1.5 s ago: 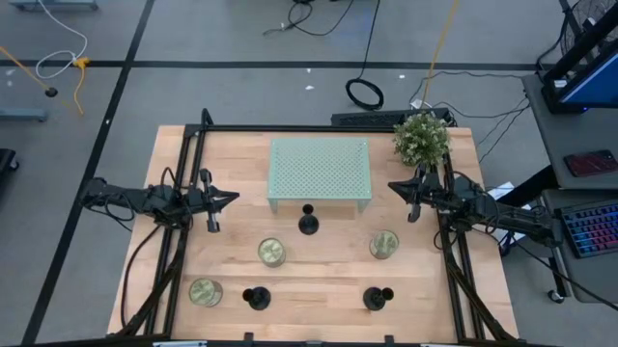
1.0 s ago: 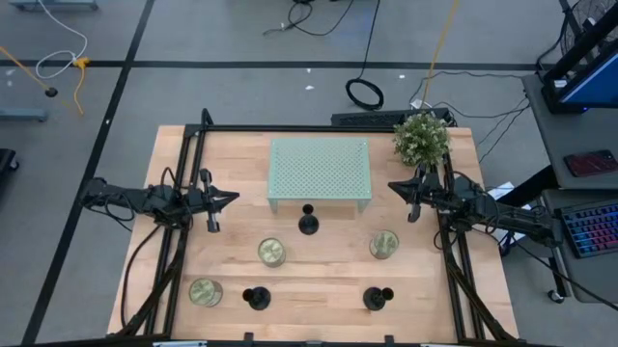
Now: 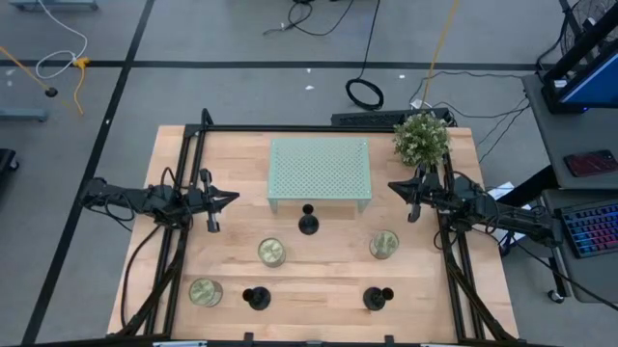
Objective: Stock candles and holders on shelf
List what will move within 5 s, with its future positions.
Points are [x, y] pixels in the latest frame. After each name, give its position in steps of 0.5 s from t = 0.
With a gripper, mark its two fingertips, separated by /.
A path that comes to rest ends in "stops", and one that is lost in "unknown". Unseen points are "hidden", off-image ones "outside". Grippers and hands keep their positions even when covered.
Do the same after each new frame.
robot's left gripper: [239, 194]/[239, 196] [239, 194]/[239, 196] [239, 194]/[239, 196] [239, 196]/[239, 198] [232, 184]/[233, 189] [254, 178]/[257, 191] [289, 197]/[291, 209] [305, 204]/[307, 216] [307, 202]/[310, 214] [315, 199]/[318, 214] [316, 201]/[317, 208]
robot's right gripper: [388, 186]/[388, 186] [388, 186]/[388, 186] [389, 184]/[389, 184] [400, 166]/[400, 166] [386, 182]/[386, 173] [362, 195]/[361, 180] [361, 197]/[360, 183] [360, 198]/[359, 184] [359, 200]/[358, 186] stops

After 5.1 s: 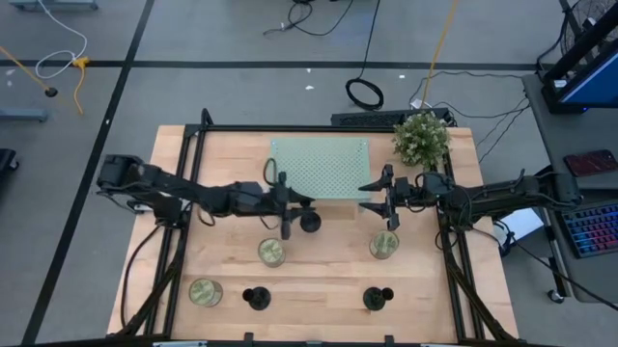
black candle holder: [310, 218] [301, 192] [292, 167] [287, 151] stops
black candle holder: [378, 298] [378, 298] [378, 298] [378, 298] [378, 298] [378, 298] [378, 298] [378, 298] [378, 298] [364, 286] [339, 252]
robot's left gripper: [314, 200]/[315, 207] [288, 164]/[289, 171] [283, 127]/[286, 133] [285, 120]/[289, 126] [285, 121]/[291, 133] [275, 129]/[284, 144] [273, 159]/[276, 178] [275, 168]/[277, 188] stops
robot's right gripper: [359, 202]/[358, 188] [360, 200]/[359, 187] [360, 200]/[359, 186] [360, 200]/[359, 186] [364, 214]/[360, 198] [377, 238]/[365, 221] [395, 282]/[377, 268] [388, 299]/[371, 284] [381, 307]/[368, 296] [371, 301]/[370, 300] [337, 254]/[337, 254]

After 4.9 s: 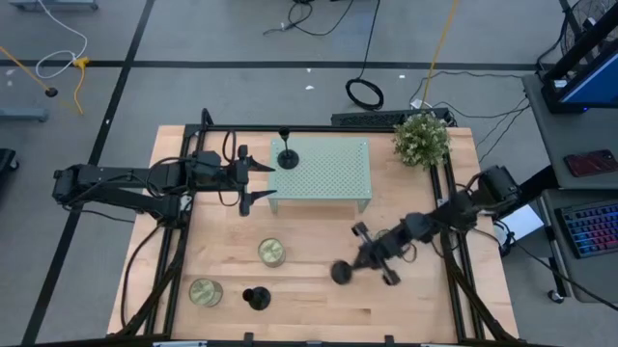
black candle holder: [346, 269] [312, 185] [324, 144] [324, 152] stops
black candle holder: [257, 298] [257, 298] [257, 298] [257, 298] [257, 298] [257, 298] [257, 298] [257, 298] [260, 299] [271, 291] [288, 269]
robot's left gripper: [275, 170]/[277, 190] [274, 175]/[275, 194] [274, 177]/[274, 197] [274, 177]/[275, 196] [271, 187]/[270, 206] [256, 223]/[248, 240] [249, 268]/[235, 283] [260, 286]/[246, 302] [257, 301]/[253, 306] [276, 299]/[275, 300] [308, 256]/[308, 257]
robot's right gripper: [348, 269]/[348, 269] [304, 177]/[304, 176] [316, 136]/[316, 136] [314, 142]/[315, 141] [314, 147]/[316, 139] [328, 154]/[333, 141] [338, 194]/[340, 180] [340, 229]/[338, 214] [342, 250]/[338, 233] [325, 261]/[321, 244] [309, 267]/[306, 251]

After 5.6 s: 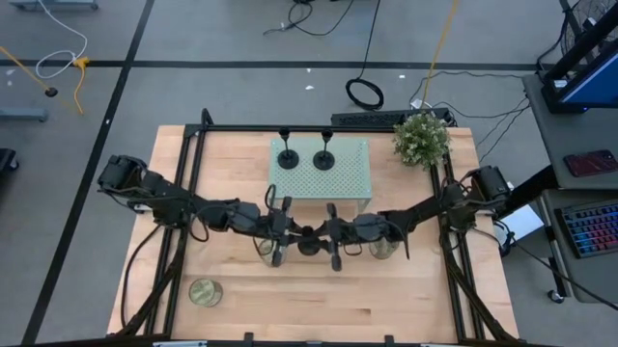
black candle holder: [309, 242] [313, 238] [327, 217] [348, 170] [353, 151] stops
green candle in glass jar: [271, 253] [271, 253] [271, 253] [271, 253] [271, 253] [271, 253] [271, 253] [271, 253] [271, 253] [276, 232] [282, 207]
robot's left gripper: [314, 236]/[314, 236] [314, 230]/[314, 233] [310, 230]/[310, 234] [276, 208]/[276, 211] [258, 191]/[258, 194] [259, 189]/[259, 192] [257, 196]/[257, 199] [265, 224]/[262, 236] [267, 257]/[261, 269] [270, 257]/[270, 258] [281, 245]/[281, 245]
robot's right gripper: [303, 241]/[303, 237] [303, 238]/[303, 237] [319, 219]/[319, 218] [347, 157]/[348, 156] [348, 144]/[349, 143] [350, 148]/[352, 145] [351, 155]/[357, 146] [354, 172]/[361, 160] [353, 175]/[360, 164] [351, 181]/[358, 170] [350, 185]/[356, 173]

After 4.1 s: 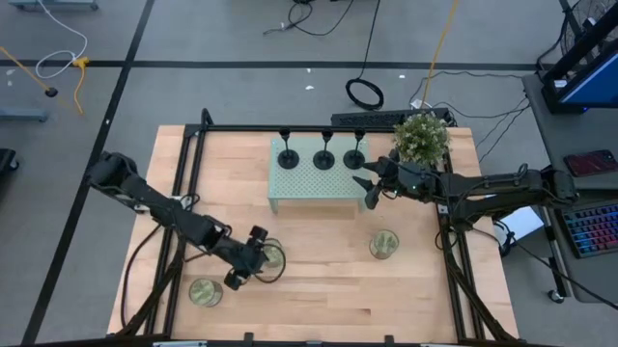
green candle in glass jar: [271, 253] [277, 227] [283, 202] [287, 180] stops
robot's left gripper: [269, 260]/[263, 271] [271, 256]/[271, 257] [287, 229]/[287, 230] [290, 186]/[290, 186] [287, 182]/[287, 183] [289, 180]/[289, 182] [289, 176]/[288, 186] [267, 199]/[264, 211] [241, 240]/[241, 251] [217, 290]/[220, 299] [210, 299]/[212, 305]
robot's right gripper: [352, 175]/[359, 164] [351, 183]/[357, 171] [350, 185]/[356, 173] [350, 185]/[356, 173] [351, 186]/[356, 173] [351, 186]/[356, 173] [351, 186]/[356, 173] [350, 198]/[354, 184] [351, 214]/[353, 200] [356, 212]/[358, 196] [361, 210]/[363, 194]

